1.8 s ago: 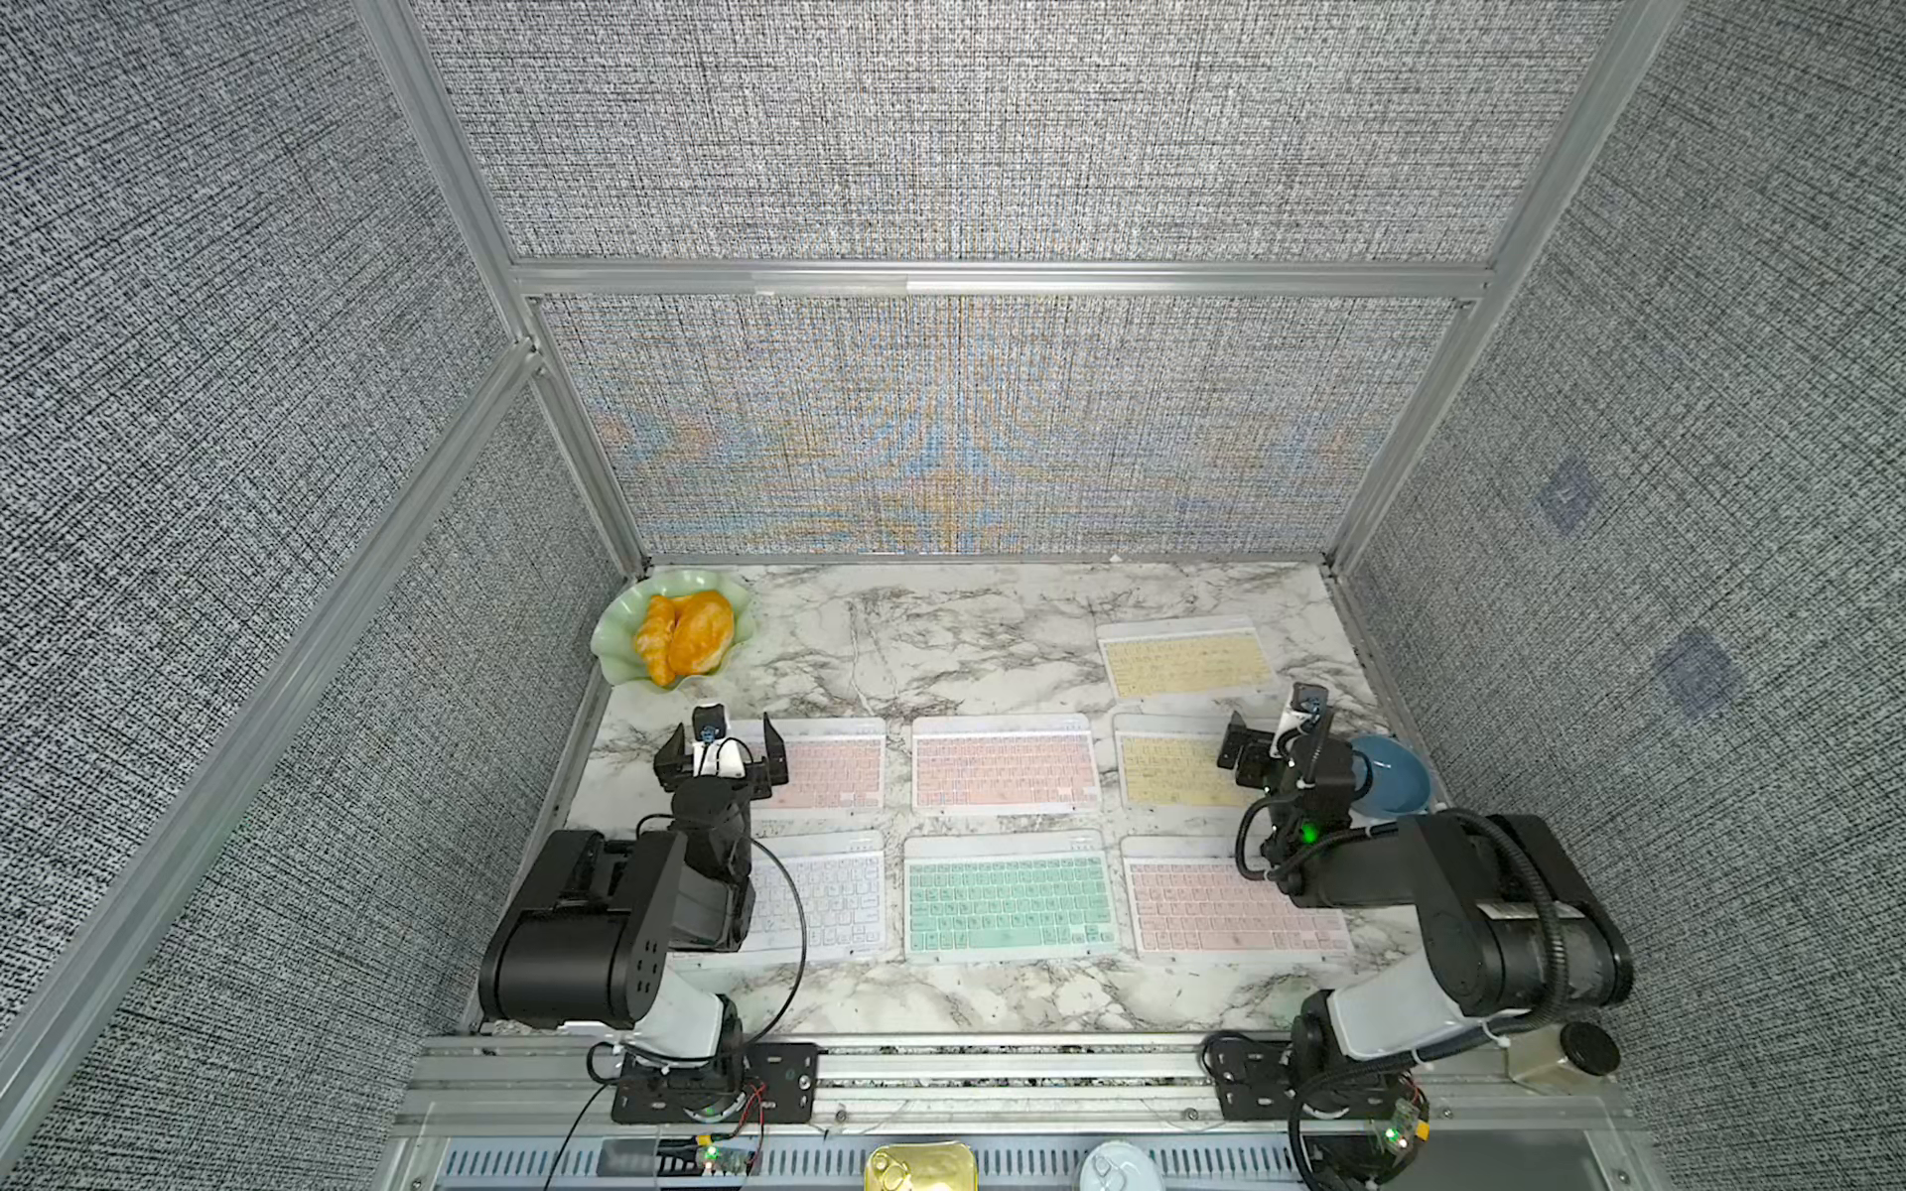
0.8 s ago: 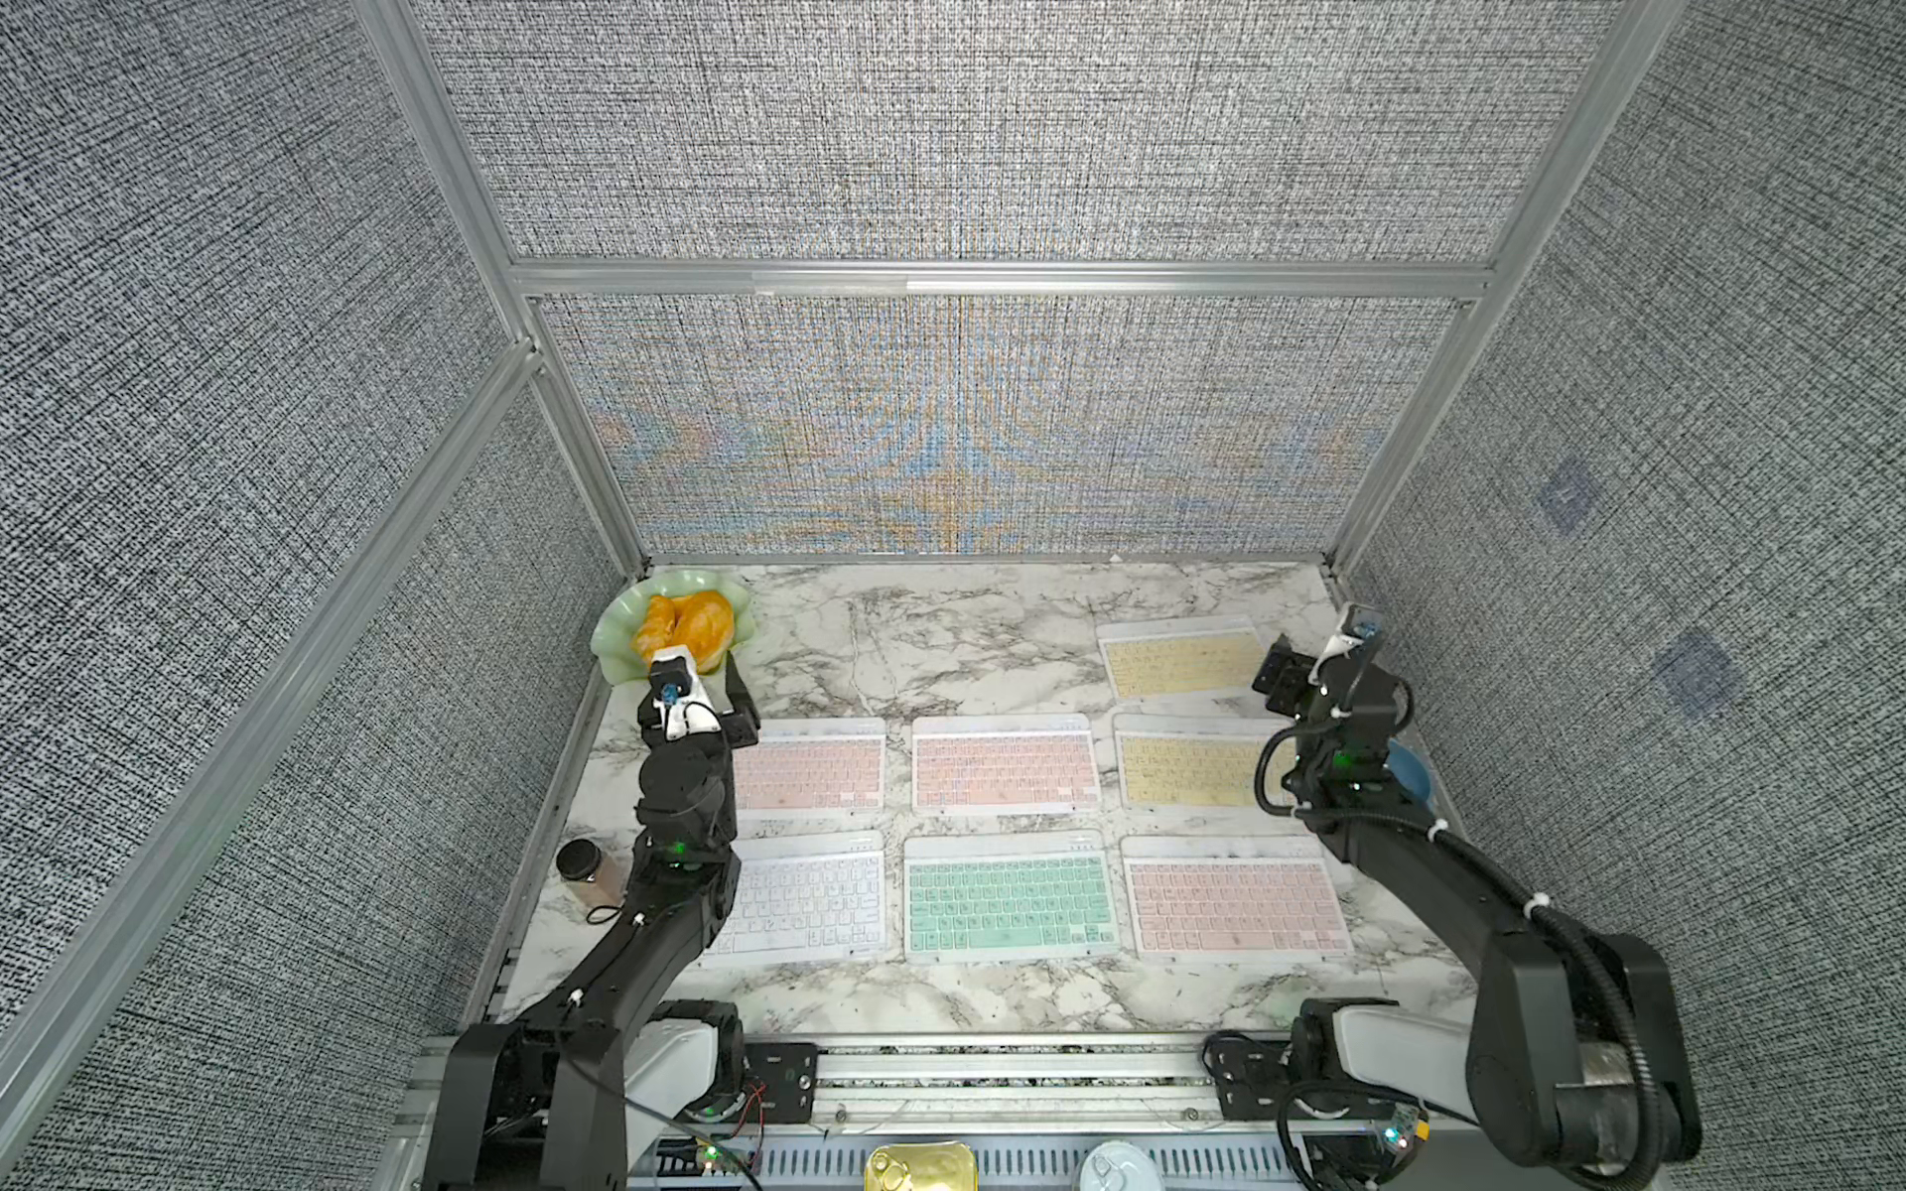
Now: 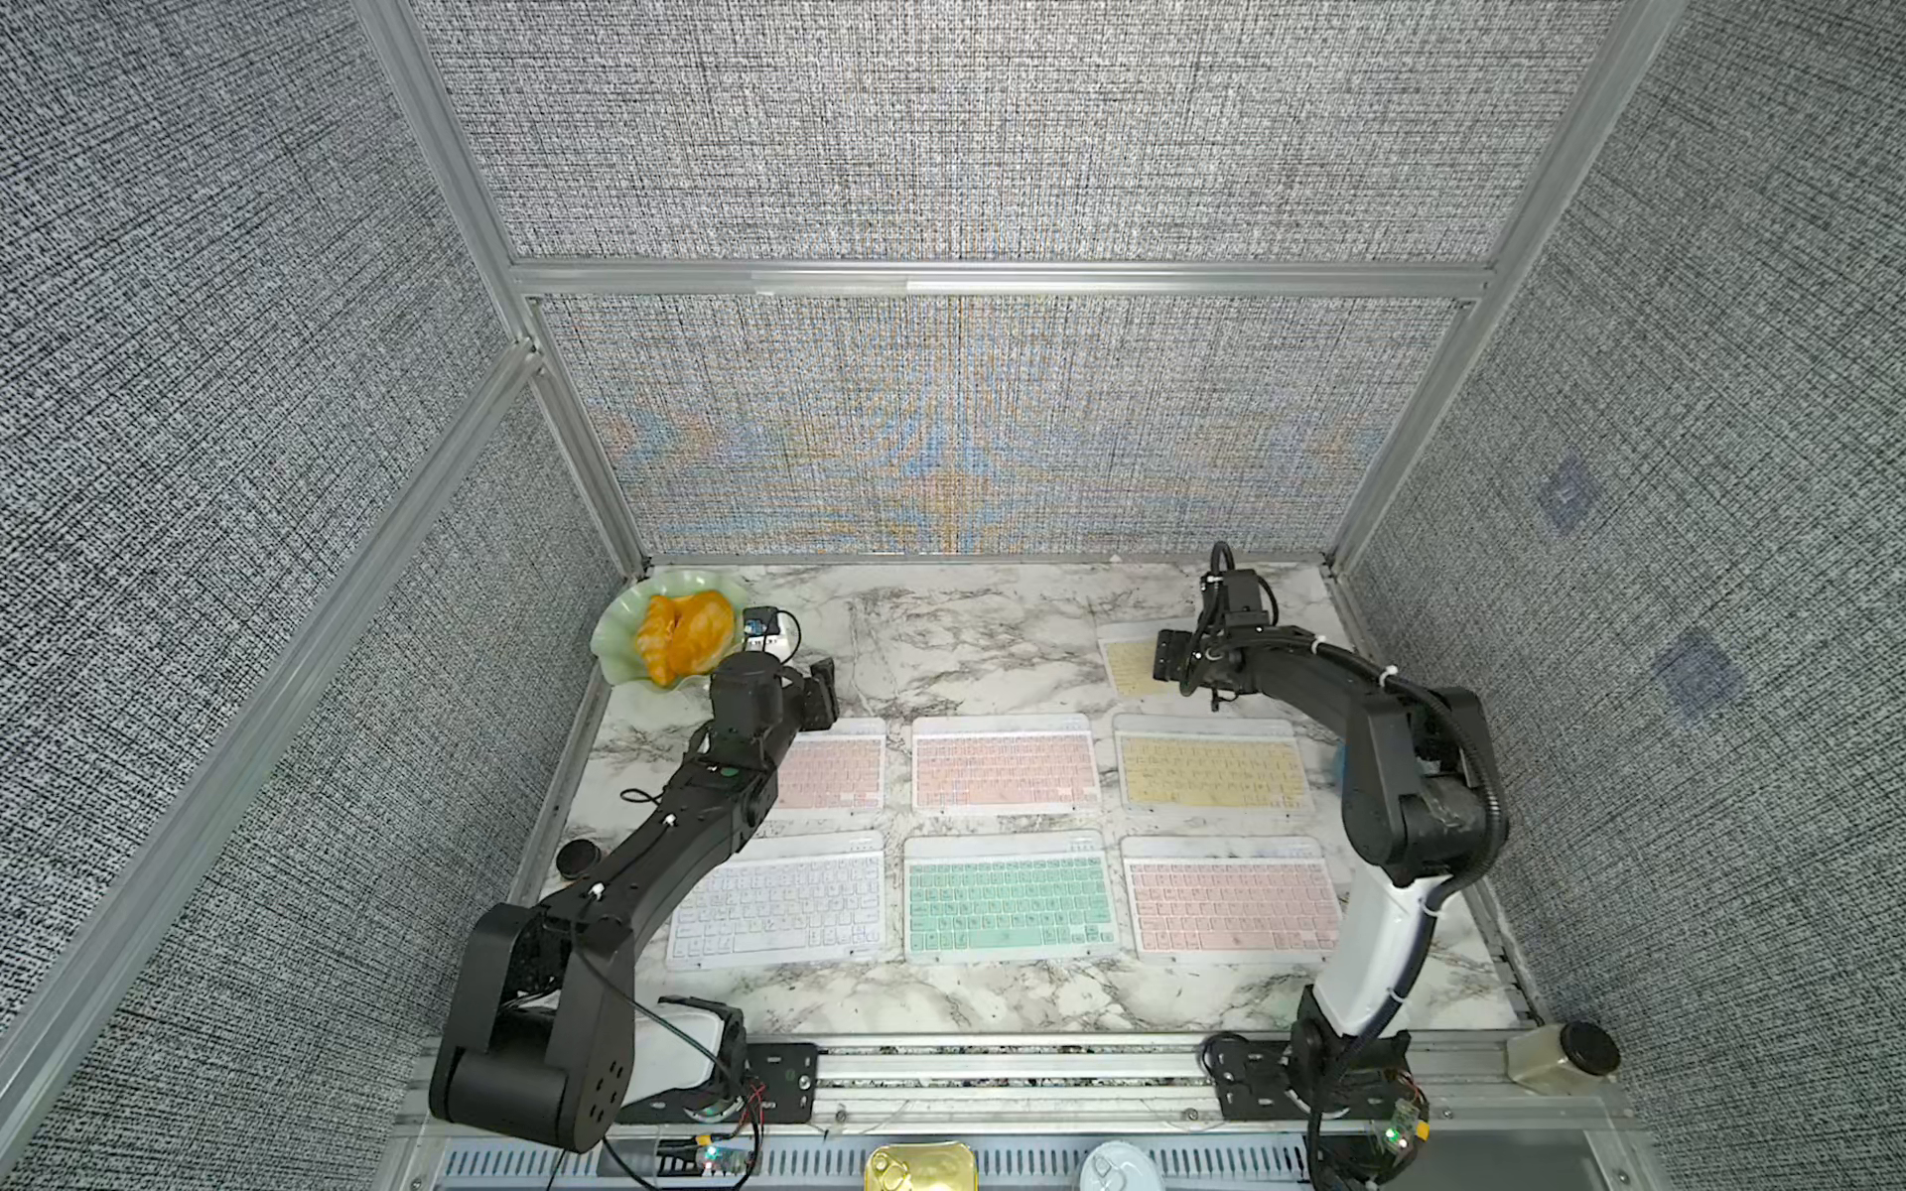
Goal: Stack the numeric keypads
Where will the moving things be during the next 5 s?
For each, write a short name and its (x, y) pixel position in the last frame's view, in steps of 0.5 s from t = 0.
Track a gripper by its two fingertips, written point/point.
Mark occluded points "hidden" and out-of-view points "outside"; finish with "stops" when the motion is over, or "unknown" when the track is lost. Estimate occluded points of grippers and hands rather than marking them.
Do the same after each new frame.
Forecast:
yellow keyboard: (1185, 658) (1185, 658) (1185, 658) (1151, 660) (1114, 661) (1074, 662) (1038, 664) (1018, 664) (998, 664) stops
left gripper: (825, 688)/(828, 664) (843, 682)/(843, 658) (852, 685)/(852, 661) (852, 685)/(852, 661) (852, 685)/(852, 661) (855, 686)/(855, 662) (859, 689)/(859, 665) (864, 693)/(866, 667) stops
right gripper: (1155, 673)/(1158, 637) (1132, 670)/(1138, 634) (1105, 676)/(1108, 637) (1068, 679)/(1070, 640) (1030, 683)/(1030, 646) (993, 692)/(990, 657) (964, 698)/(958, 663) (960, 692)/(956, 656) (956, 685)/(953, 649) (982, 687)/(982, 650) (1009, 689)/(1010, 651)

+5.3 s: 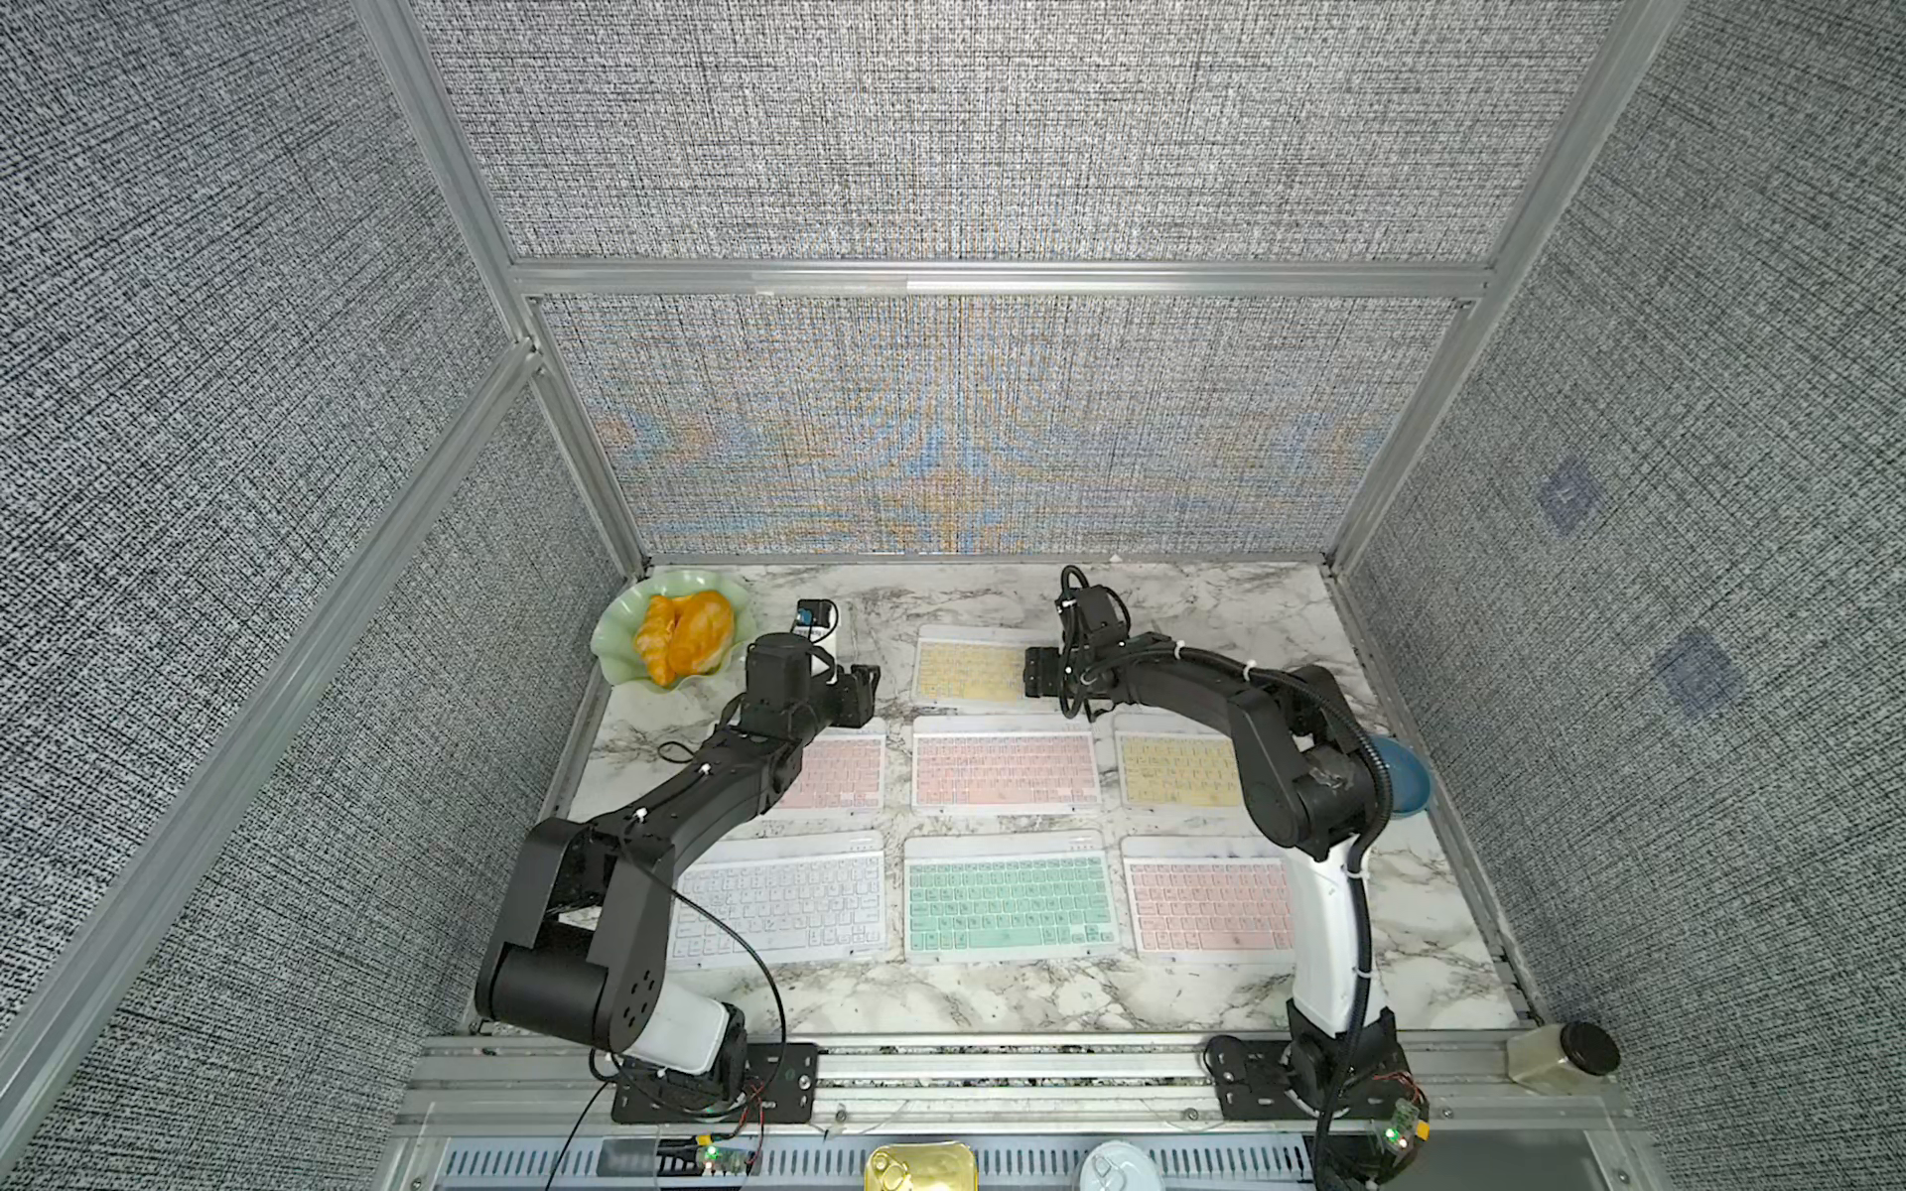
left gripper: (876, 694)/(878, 667) (874, 694)/(877, 667) (880, 733)/(885, 705) (898, 829)/(908, 801) (916, 880)/(926, 858) (930, 901)/(939, 883) (932, 909)/(941, 891) stops
right gripper: (1024, 691)/(1028, 652) (1028, 676)/(1029, 637) (1042, 704)/(1043, 665) (1060, 822)/(1057, 782) (1067, 900)/(1063, 855) (1069, 921)/(1066, 872) (1066, 923)/(1063, 872) (1062, 922)/(1059, 872) (1058, 915)/(1055, 867) (1066, 909)/(1059, 877) (1057, 891)/(1050, 874)

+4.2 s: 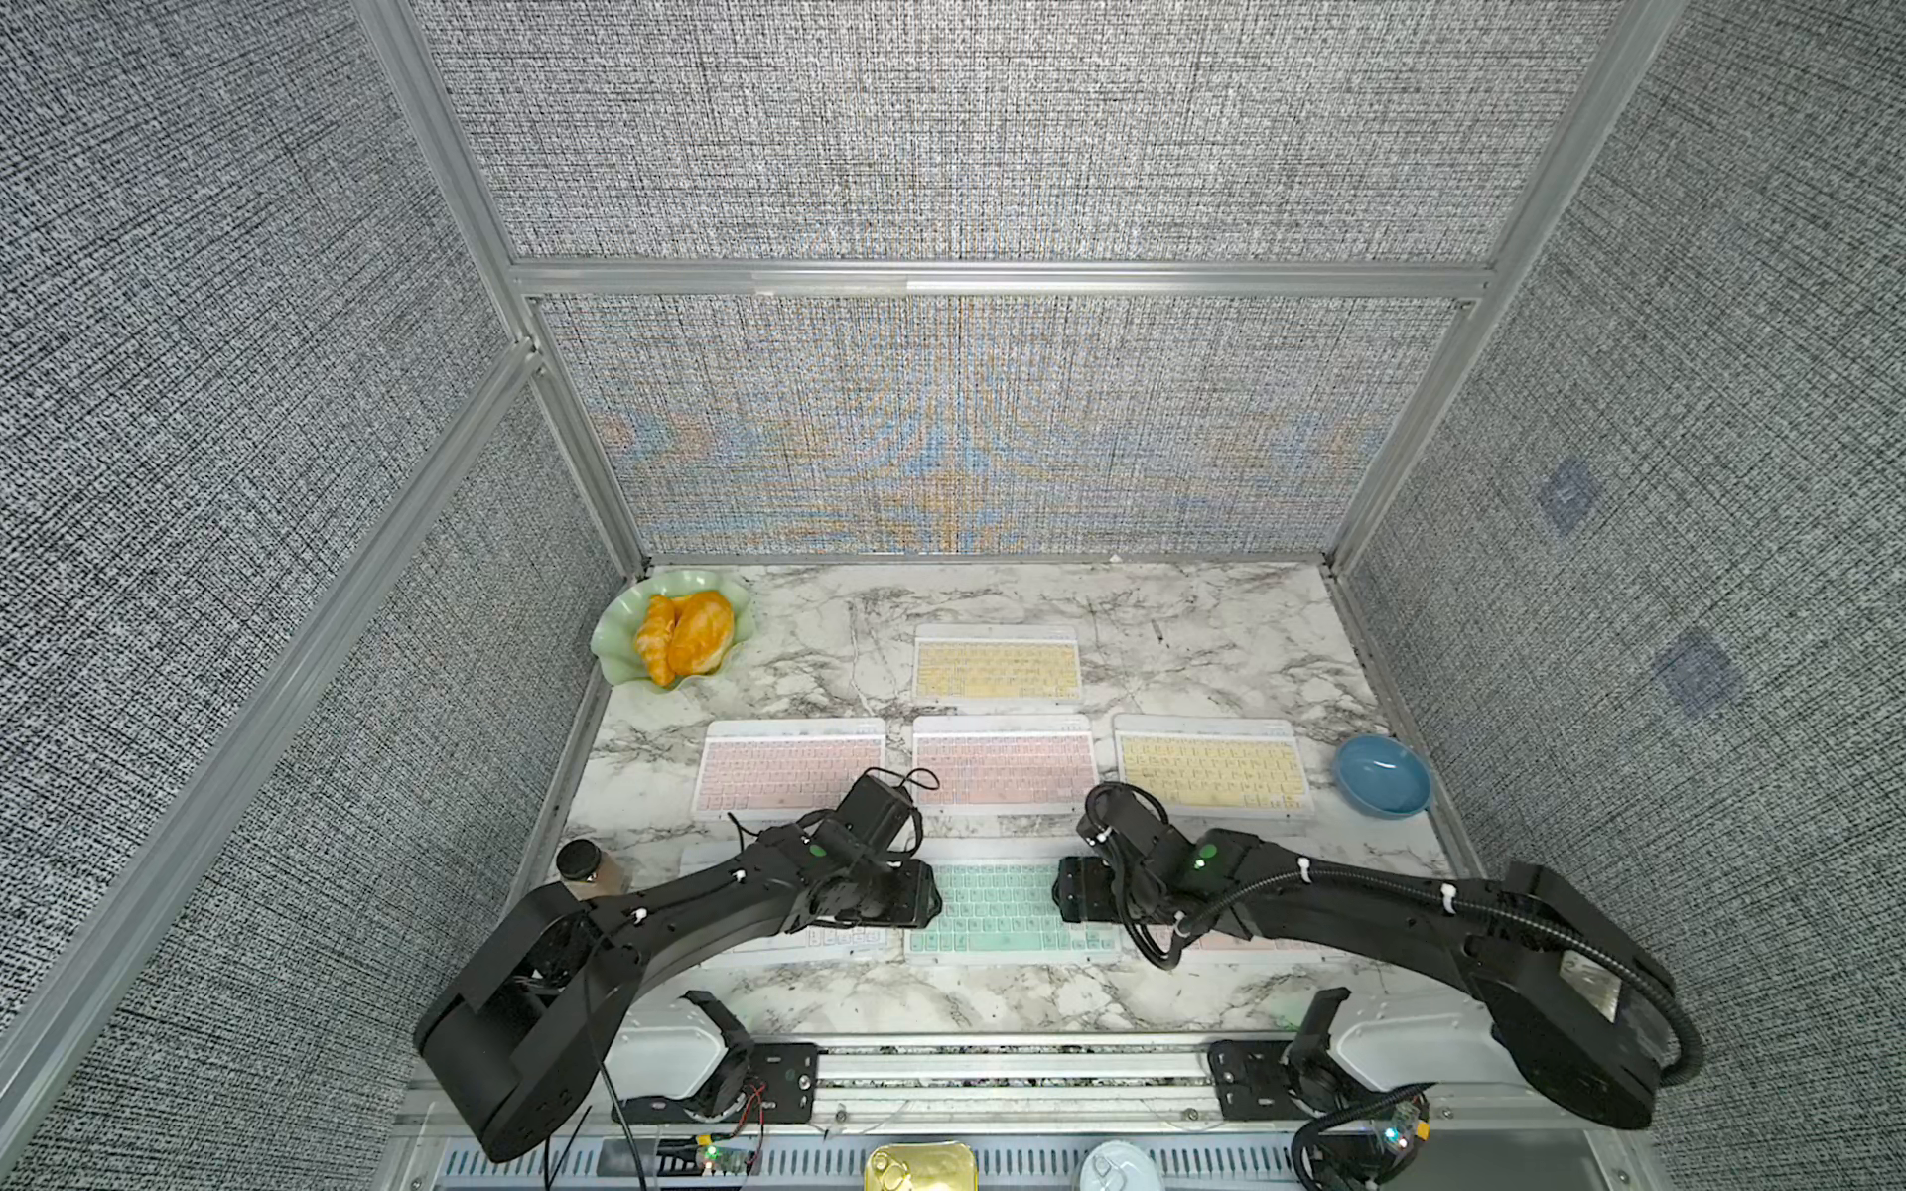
mint green keyboard: (1012, 902) (1012, 902) (1019, 881) (1023, 883) (1028, 884) (1028, 860) (1030, 790) (1015, 712) (1007, 655) (999, 639) (995, 643)
left gripper: (932, 914)/(941, 896) (935, 911)/(944, 896) (947, 911)/(956, 896) (947, 910)/(956, 895) (947, 908)/(956, 893) (945, 863)/(951, 841) (908, 802)/(914, 773) (882, 753)/(888, 725) (874, 725)/(878, 699) stops
right gripper: (1060, 914)/(1057, 869) (1069, 905)/(1060, 881) (1048, 881)/(1042, 869) (1068, 886)/(1063, 875) (1087, 890)/(1084, 881) (1088, 866)/(1085, 858) (1085, 794)/(1082, 785) (1071, 721)/(1068, 710) (1060, 666)/(1057, 655) (1049, 643)/(1046, 634) (1046, 643)/(1043, 635)

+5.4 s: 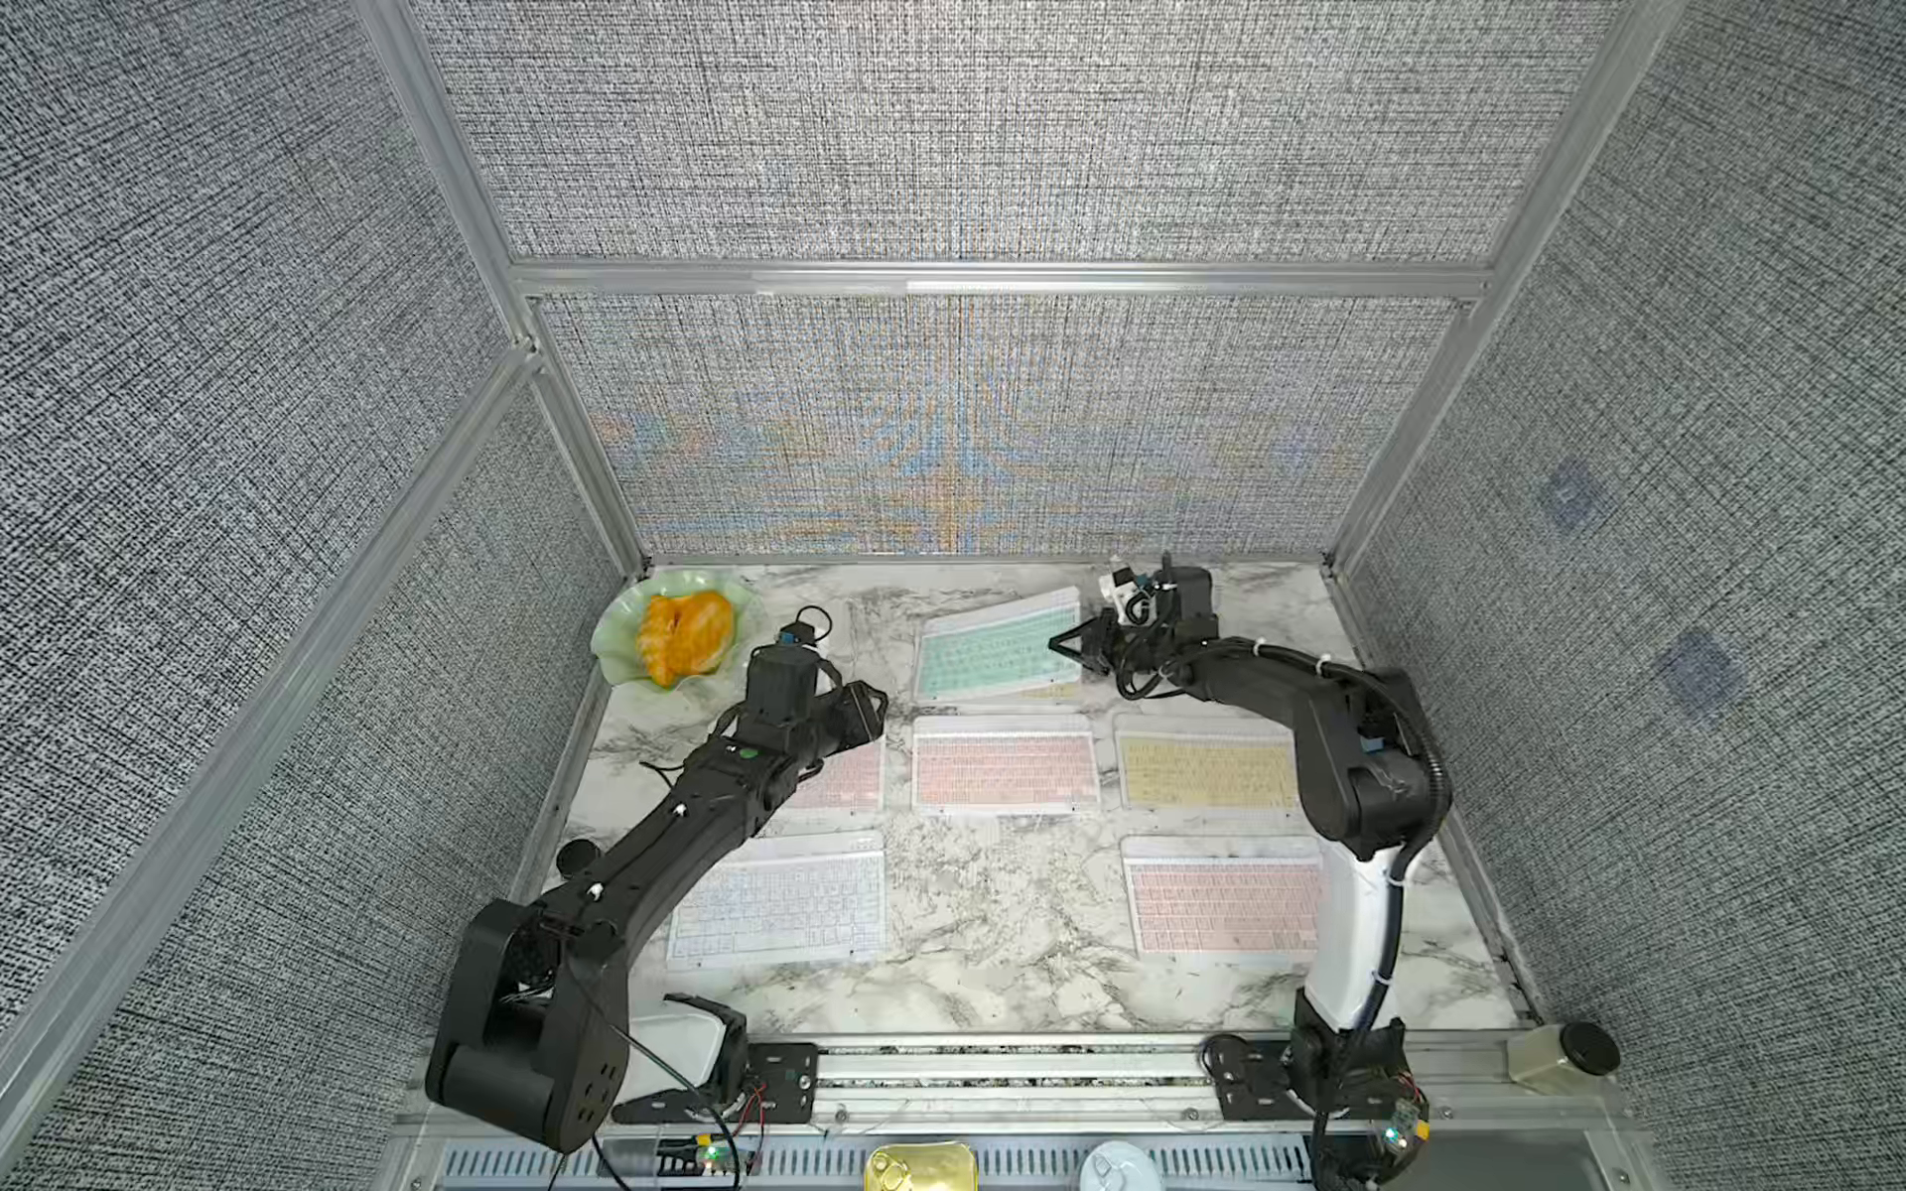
left gripper: (882, 718)/(887, 694) (885, 721)/(890, 700) (886, 722)/(892, 703) (889, 725)/(895, 707) (892, 728)/(898, 710) (899, 715)/(904, 698) (908, 691)/(911, 676) (916, 683)/(919, 669) (923, 685)/(926, 673) (921, 689)/(924, 677) (902, 718)/(905, 706)
right gripper: (1051, 646)/(1048, 640) (1057, 644)/(1054, 635) (1054, 648)/(1051, 640) (1056, 649)/(1053, 642) (1064, 651)/(1059, 642) (1077, 667)/(1071, 657) (1091, 693)/(1085, 681) (1097, 718)/(1091, 706) (1099, 744)/(1093, 732) (1097, 751)/(1092, 742) (1090, 765)/(1087, 753)

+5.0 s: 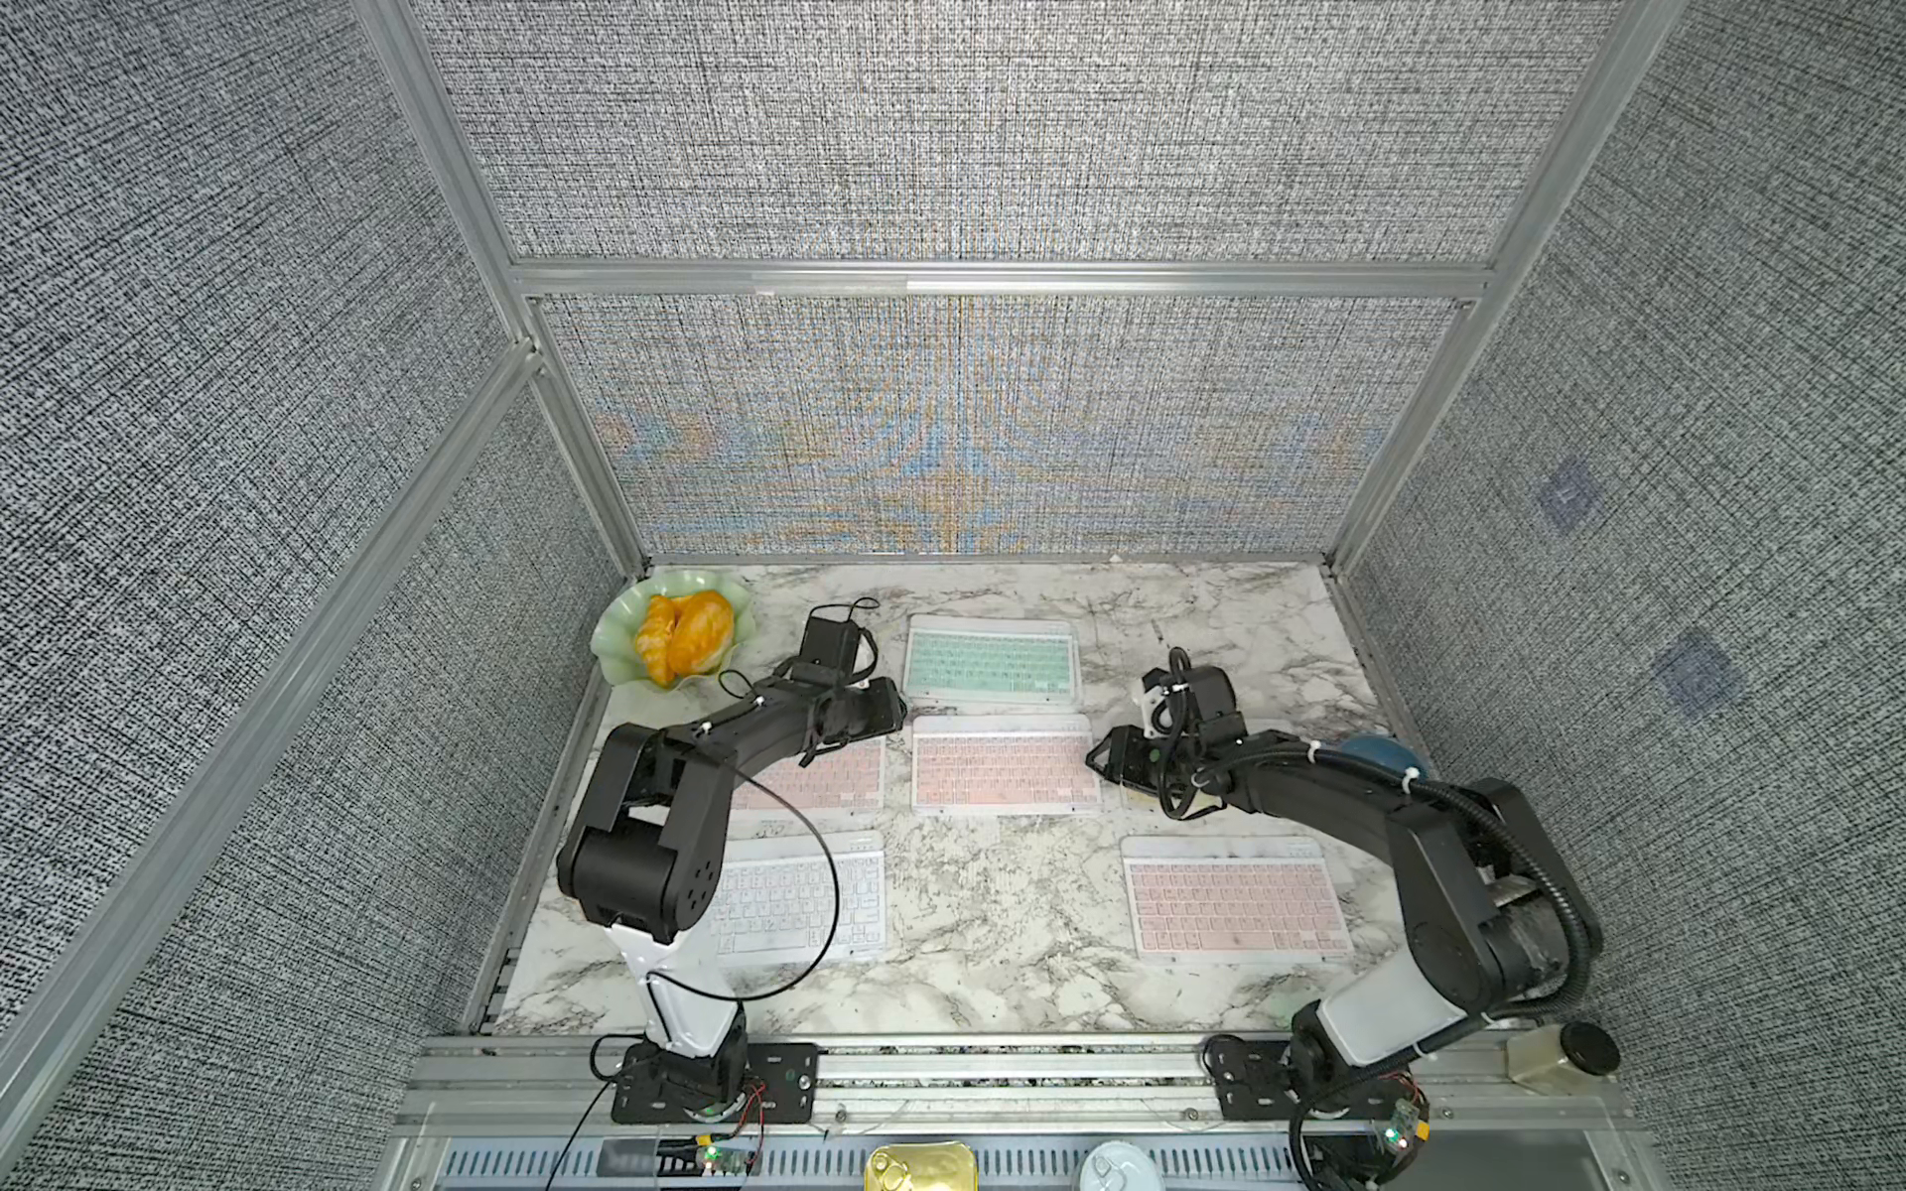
left gripper: (902, 718)/(905, 706) (923, 761)/(929, 749) (933, 768)/(940, 756) (935, 770)/(941, 758) (935, 771)/(941, 759) (935, 771)/(941, 759) (936, 771)/(942, 759) (939, 771)/(945, 759) (942, 773)/(947, 761) (939, 769)/(943, 757) (912, 734)/(918, 718)

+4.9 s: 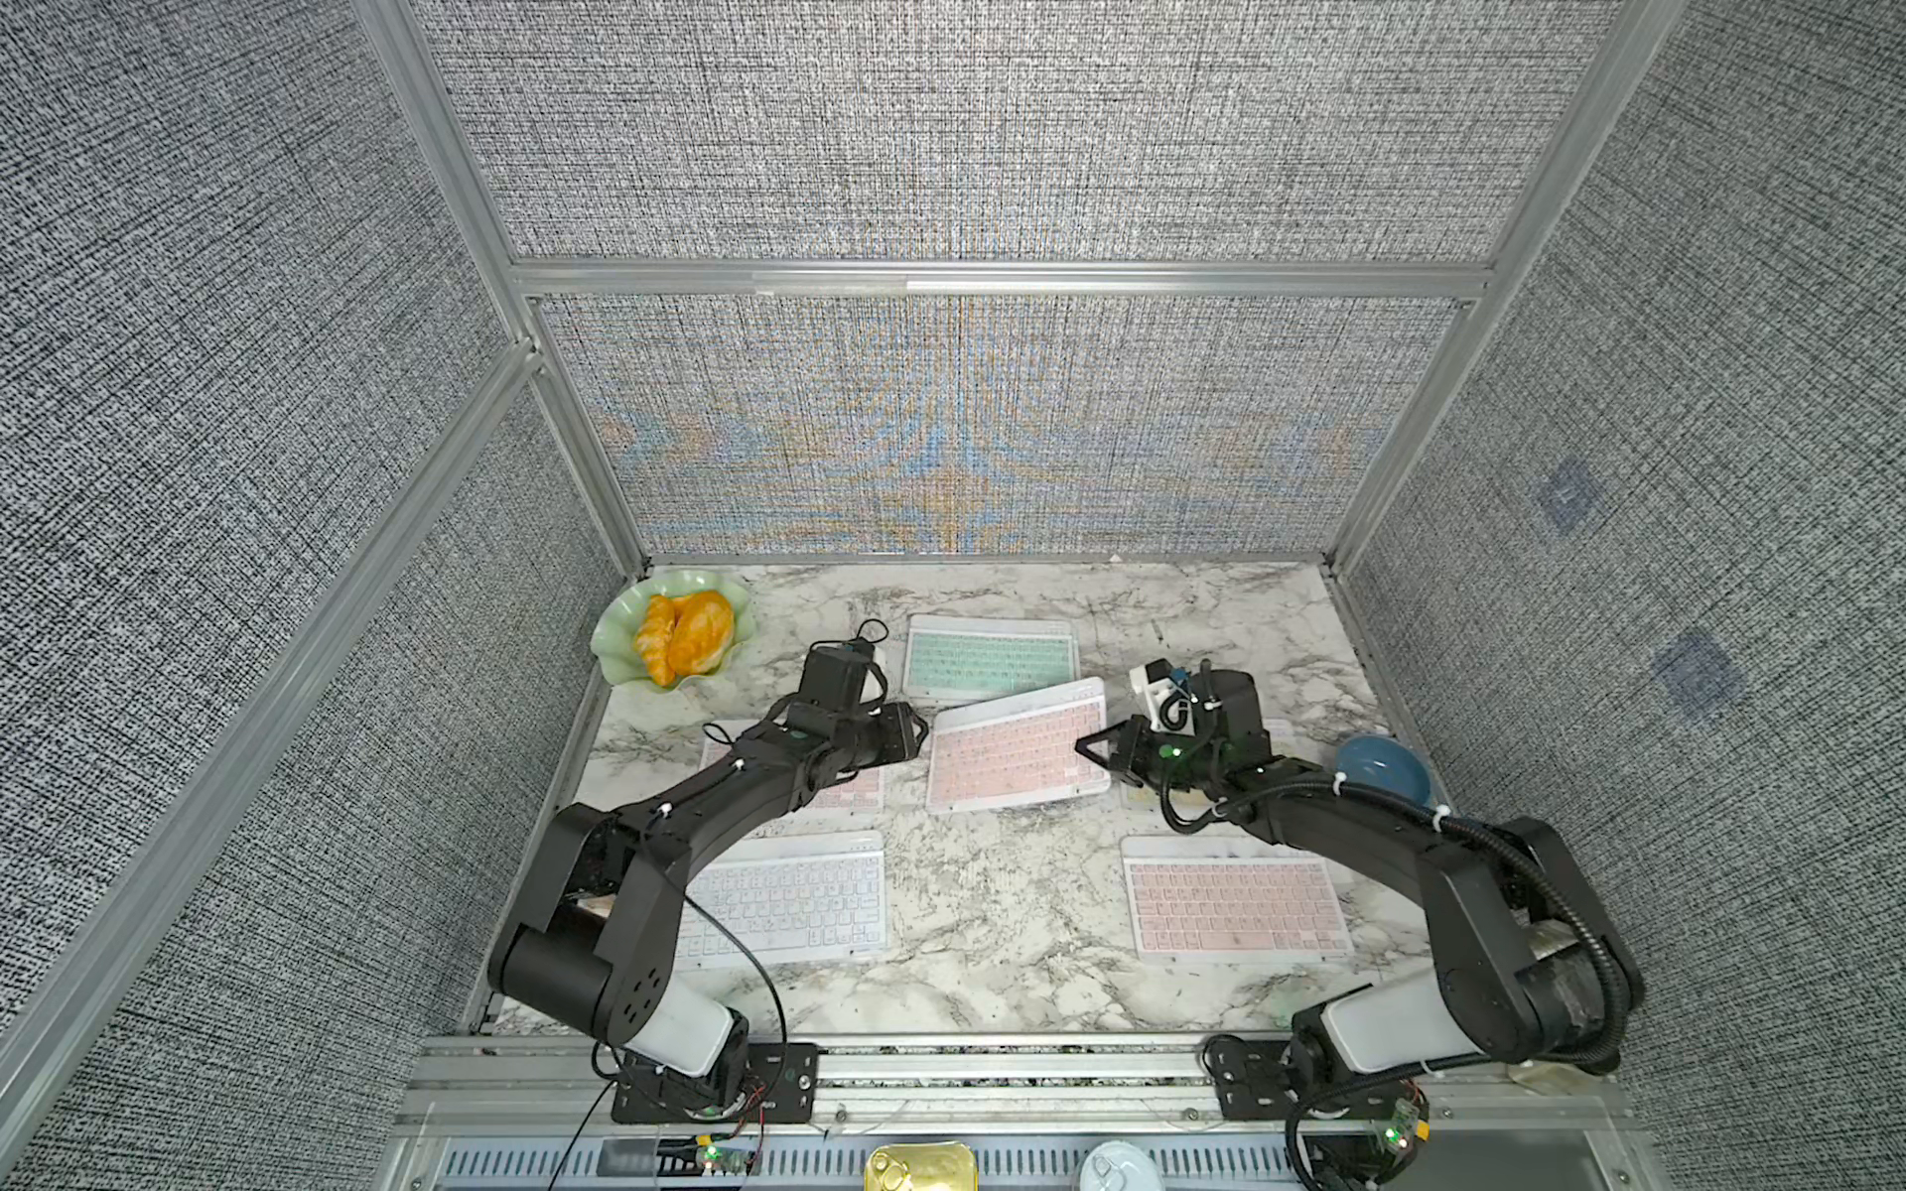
pink keyboard: (1019, 747) (1015, 689) (1007, 634) (992, 631) (990, 640) (994, 641) stops
left gripper: (920, 738)/(926, 724) (894, 726)/(899, 708) (882, 724)/(885, 706) (882, 727)/(887, 709) (885, 733)/(888, 715) (887, 736)/(891, 718) stops
right gripper: (1078, 747)/(1075, 738) (1070, 690)/(1067, 681) (1060, 631)/(1057, 622) (1045, 625)/(1042, 616) (1046, 634)/(1044, 628) (1052, 636)/(1049, 627) (1055, 644)/(1052, 635) stops

